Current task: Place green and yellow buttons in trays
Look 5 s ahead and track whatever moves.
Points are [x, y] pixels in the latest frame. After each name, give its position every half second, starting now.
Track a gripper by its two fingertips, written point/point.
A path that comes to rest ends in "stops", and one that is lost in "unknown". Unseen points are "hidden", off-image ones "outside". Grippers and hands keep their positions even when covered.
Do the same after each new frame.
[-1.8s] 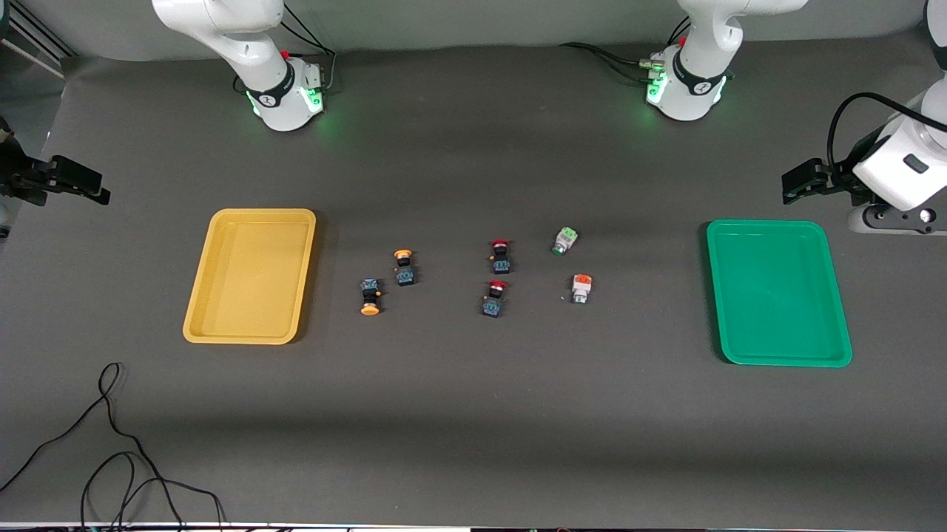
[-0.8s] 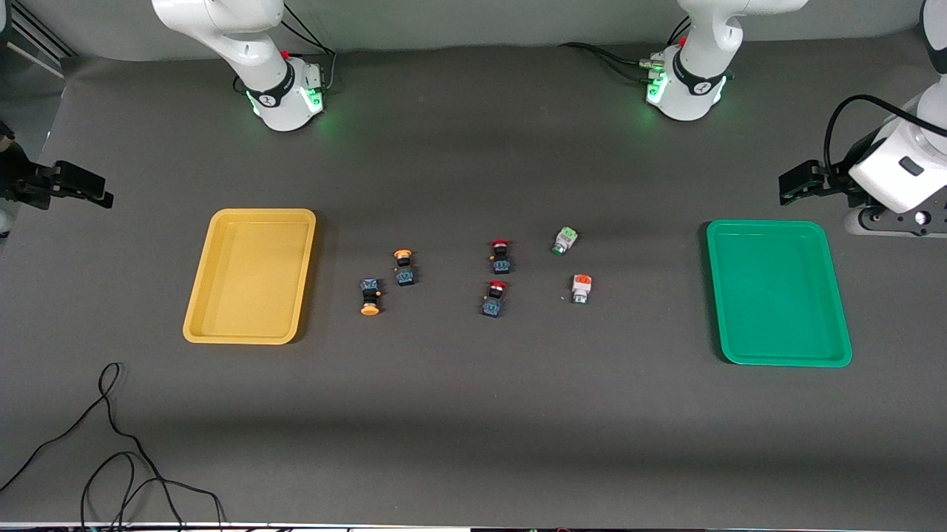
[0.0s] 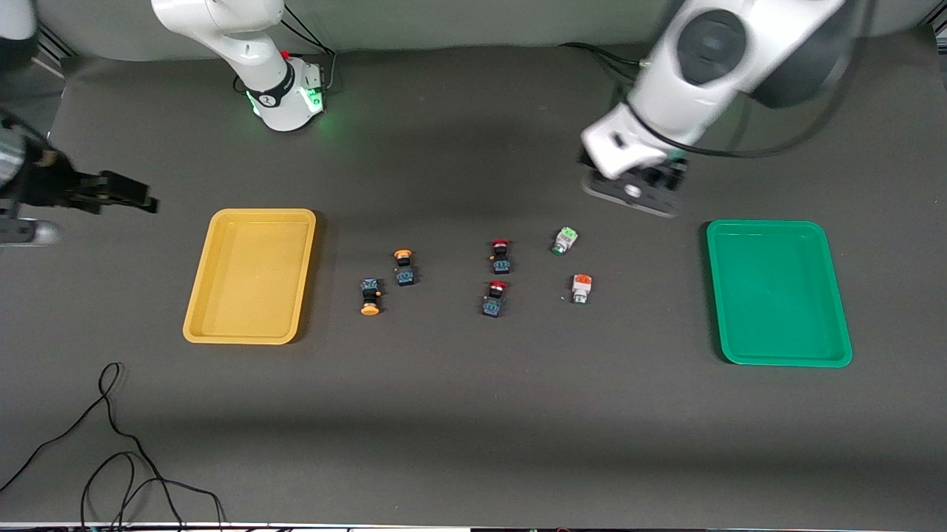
black button with yellow cap: [370, 297] [370, 297] [370, 297] [370, 297] [368, 296] [356, 295] [293, 290] [244, 287] [257, 288] [266, 288] [266, 288]
white button with green top: [564, 241] [564, 241] [564, 241] hidden hidden hidden hidden [801, 277] [770, 289] [747, 299] [747, 299]
robot's left gripper: [595, 172]/[646, 187] [556, 185]/[602, 198] [553, 226]/[591, 237] [546, 230]/[579, 241] [553, 238]/[569, 241] [611, 220]/[632, 219] [795, 225]/[819, 223] [773, 281]/[792, 280] [740, 298]/[766, 298] [808, 274]/[862, 276] [653, 280]/[701, 281]
robot's right gripper: [104, 209]/[155, 208] [214, 244]/[264, 247] [300, 282]/[342, 285] [336, 294]/[374, 296] [349, 296]/[384, 297] [356, 296]/[374, 296] [287, 284]/[305, 285] [245, 285]/[263, 285] [254, 287]/[274, 286] [236, 271]/[275, 270] [318, 253]/[359, 257]

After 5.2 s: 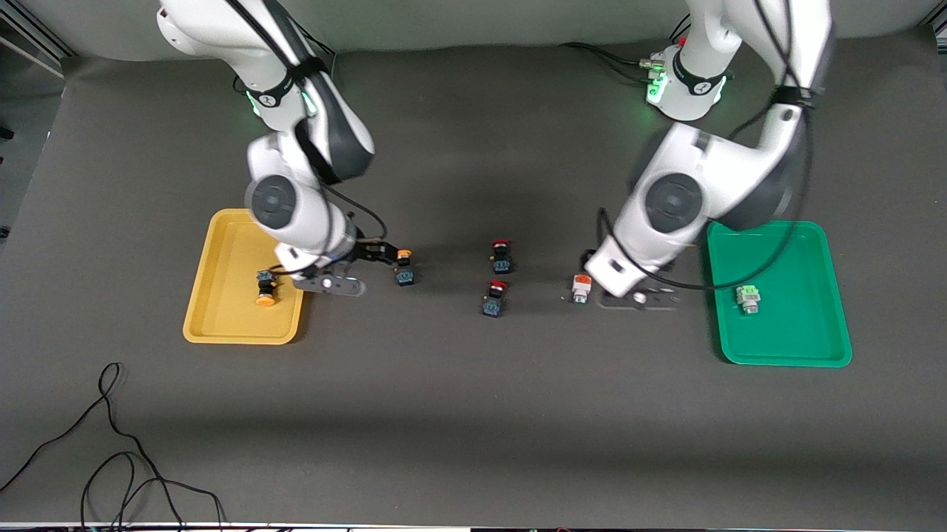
black button with yellow cap: [404, 267] [402, 268] [347, 268] [292, 269] [237, 270] [199, 286] [221, 296] [225, 300] stops
white button with orange top: [582, 288] [582, 288] [605, 282] [629, 276] [652, 271] [826, 264] [823, 283] [791, 295] stops
robot's left gripper: [596, 271]/[643, 271] [578, 282]/[621, 282] [563, 284]/[600, 285] [573, 285]/[590, 285] [636, 265]/[657, 262] [817, 255]/[839, 254] [814, 276]/[834, 276] [778, 291]/[797, 291] [840, 266]/[890, 267] [860, 215]/[921, 219] [790, 209]/[850, 209]
robot's right gripper: [349, 256]/[389, 260] [386, 270]/[423, 273] [395, 268]/[417, 270] [381, 271]/[398, 273] [235, 270]/[255, 269] [184, 289]/[203, 287] [219, 300]/[236, 297] [218, 302]/[236, 299] [179, 297]/[217, 289] [134, 256]/[178, 249] [75, 208]/[132, 206]

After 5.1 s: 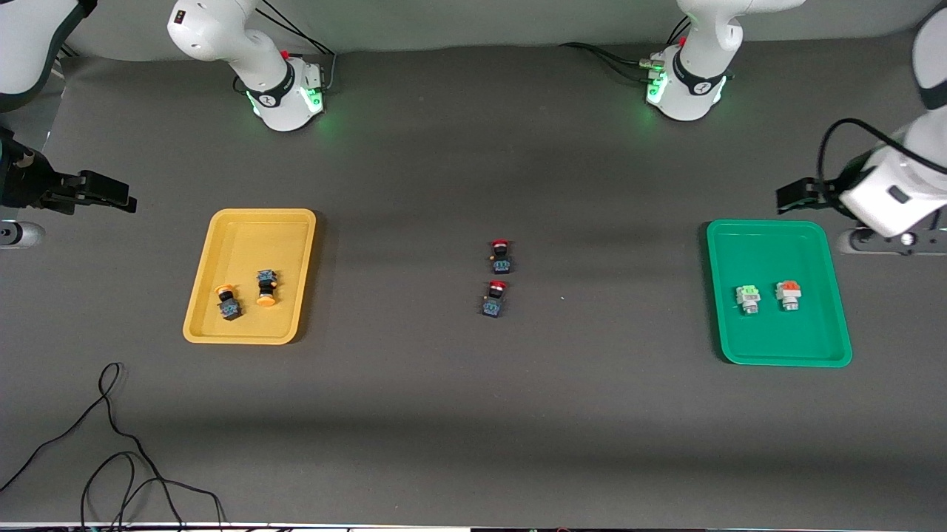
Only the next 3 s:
robot's right gripper: [75, 208]/[132, 206] [76, 203]/[132, 201] [81, 204]/[136, 203] [80, 214]/[134, 215] [73, 200]/[129, 200] [92, 186]/[145, 187] [89, 197]/[144, 197]

